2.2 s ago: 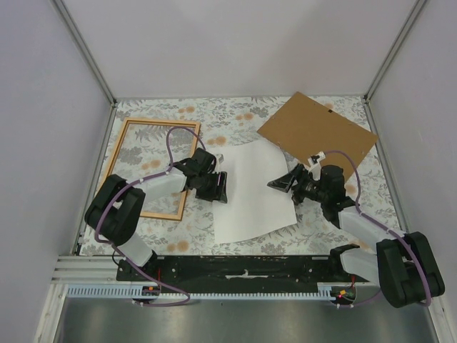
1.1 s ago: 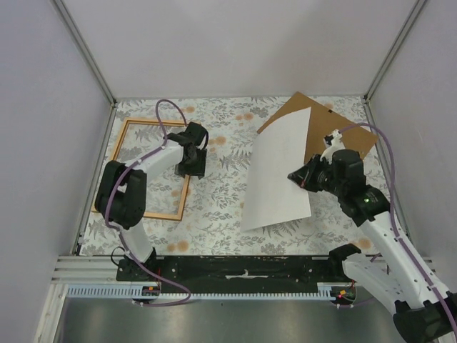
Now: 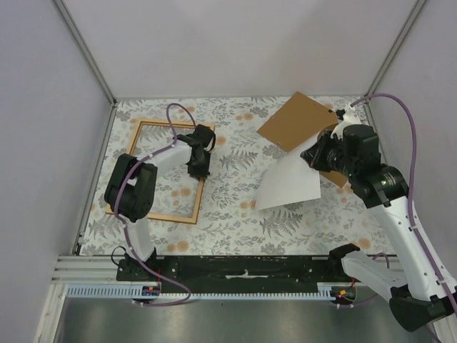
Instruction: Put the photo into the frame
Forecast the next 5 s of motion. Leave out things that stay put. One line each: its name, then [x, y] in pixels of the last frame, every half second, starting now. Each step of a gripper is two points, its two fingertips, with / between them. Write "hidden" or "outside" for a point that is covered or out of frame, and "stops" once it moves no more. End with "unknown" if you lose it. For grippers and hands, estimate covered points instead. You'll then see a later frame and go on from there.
white photo sheet: [296, 172] [293, 161] [281, 152] [245, 161] [218, 183] [212, 181] [206, 180] stops
wooden picture frame: [164, 169] [189, 177] [206, 182] stops
robot's left gripper: [202, 180]/[205, 180] [239, 186]/[242, 185] [229, 167]/[241, 161] [172, 152]/[183, 144] [169, 163]/[181, 157] [169, 164]/[181, 157] [169, 163]/[181, 157] [170, 162]/[181, 156] [174, 167]/[186, 161] [216, 191]/[227, 188] [233, 206]/[244, 204]
robot's right gripper: [302, 153]/[302, 153] [306, 133]/[306, 133] [292, 129]/[292, 129] [235, 135]/[235, 135] [243, 193]/[243, 193] [239, 187]/[239, 187] [228, 180]/[228, 180] [222, 180]/[235, 183] [242, 177]/[258, 179] [260, 161]/[270, 164] [260, 183]/[268, 184]

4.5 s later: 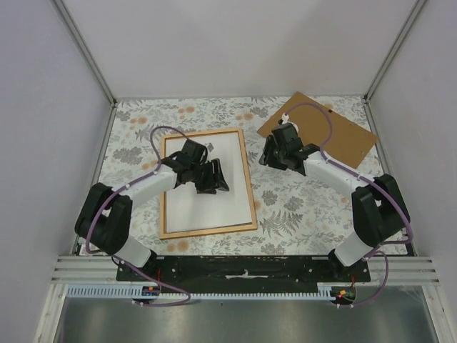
white photo sheet: [205, 182] [204, 182] [202, 182] [202, 182] [202, 182] [198, 182] [193, 182] stops
wooden picture frame: [206, 182] [204, 182] [202, 182] [202, 182] [202, 182] [198, 182] [193, 182] stops
brown backing board: [318, 136] [318, 136] [318, 136] [318, 136] [318, 136] [318, 136] [316, 142] [303, 159] [293, 169] stops
robot's left gripper: [216, 191]/[228, 188] [233, 206]/[243, 204] [224, 207]/[235, 206] [260, 181]/[271, 180] [261, 183]/[271, 182] [247, 182]/[257, 180] [244, 181]/[254, 178] [243, 181]/[253, 178] [241, 180]/[252, 177] [250, 181]/[263, 178] [253, 180]/[266, 177]
robot's right gripper: [260, 161]/[270, 164] [259, 183]/[267, 185] [259, 185]/[267, 186] [309, 151]/[316, 155] [324, 159]/[330, 163] [322, 163]/[326, 165] [320, 176]/[321, 177] [278, 191]/[279, 192] [303, 167]/[316, 174] [326, 160]/[344, 170] [319, 164]/[338, 175]

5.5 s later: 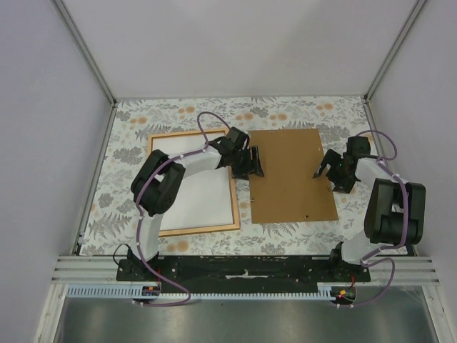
brown backing board: [290, 175] [289, 176] [289, 176] [289, 176] [289, 176] [290, 175] [291, 174] [290, 175] [285, 182] stops
robot's left gripper: [249, 179]/[263, 176] [243, 174]/[257, 173] [244, 173]/[258, 172] [245, 173]/[258, 172] [249, 173]/[261, 172] [249, 173]/[261, 172] [248, 173]/[261, 172] [248, 172]/[260, 171] [244, 172]/[255, 171] [241, 173]/[252, 174] [239, 173]/[252, 175]
robot's right gripper: [313, 177]/[331, 189] [321, 170]/[337, 180] [320, 168]/[331, 173] [322, 166]/[330, 169] [320, 166]/[327, 168] [321, 165]/[324, 166] [323, 164]/[325, 165] [323, 162]/[323, 162] [321, 182]/[321, 182] [320, 176]/[320, 176] [311, 173]/[326, 179]

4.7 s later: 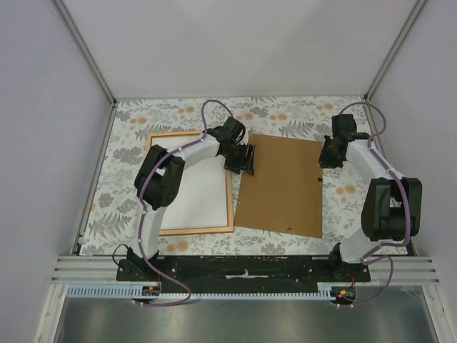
white photo sheet: [187, 182] [187, 182] [187, 182] [186, 182] [181, 182] [177, 182] [174, 182] [174, 182] [174, 182] [173, 182] [167, 183]
wooden picture frame: [187, 182] [187, 182] [187, 182] [186, 182] [181, 182] [177, 182] [174, 182] [174, 182] [174, 182] [173, 182] [167, 183]
brown backing board: [283, 184] [283, 184] [282, 183] [277, 182] [268, 183] [270, 183] [272, 183] [274, 182] [265, 182] stops
robot's left gripper: [239, 173]/[252, 175] [239, 174]/[252, 175] [242, 175]/[254, 175] [249, 177]/[260, 177] [235, 173]/[248, 174] [222, 173]/[235, 174] [232, 177]/[245, 176] [238, 176]/[250, 174] [240, 171]/[252, 170] [218, 171]/[235, 171] [226, 175]/[237, 175]
robot's right gripper: [322, 166]/[322, 166] [307, 184]/[326, 193] [303, 174]/[319, 184] [297, 174]/[312, 183] [295, 174]/[309, 183] [295, 174]/[309, 183] [296, 172]/[311, 181] [296, 172]/[311, 180] [291, 173]/[304, 182] stops

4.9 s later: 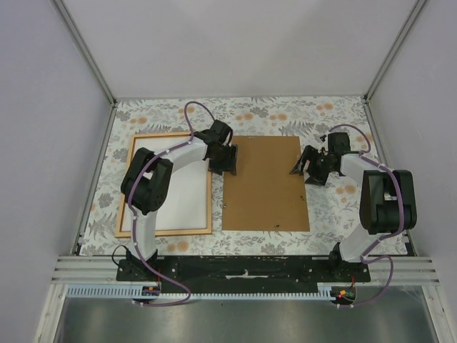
brown backing board: [265, 182] [271, 182] [272, 182] [271, 182] [268, 182] [260, 182] [252, 182] stops
robot's left gripper: [223, 175]/[236, 175] [232, 175]/[234, 175] [233, 175]/[234, 175] [234, 175]/[234, 175] [231, 177]/[231, 177] [244, 175]/[244, 175] [242, 174]/[242, 174] [264, 169]/[270, 170] [266, 169]/[274, 171] [278, 165]/[288, 167] [284, 169]/[292, 171]
robot's right gripper: [291, 173]/[305, 181] [295, 172]/[310, 179] [300, 174]/[310, 179] [301, 175]/[309, 178] [299, 173]/[306, 177] [277, 173]/[283, 176] [280, 173]/[286, 176] [304, 168]/[311, 172] [306, 174]/[311, 178] [314, 168]/[319, 172] [322, 169]/[328, 173]

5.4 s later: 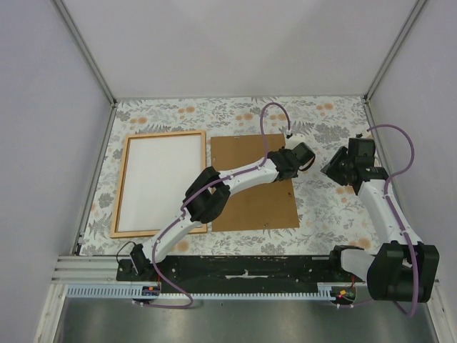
brown backing board: [251, 182] [251, 182] [251, 182] [249, 182] [247, 183] [244, 184] stops
robot's left gripper: [284, 169]/[290, 170] [284, 170]/[288, 171] [286, 171]/[286, 171] [285, 172]/[285, 172] [284, 173]/[284, 173] [283, 171]/[283, 171] [281, 168]/[283, 169] [277, 171]/[283, 173] [278, 170]/[280, 170] stops
robot's right gripper: [322, 170]/[328, 174] [322, 173]/[328, 178] [321, 173]/[327, 178] [308, 177]/[314, 182] [296, 182]/[303, 187] [284, 184]/[293, 190] [281, 184]/[289, 189] [296, 181]/[306, 186] [294, 185]/[305, 191] [283, 186]/[292, 191] [280, 184]/[288, 189]

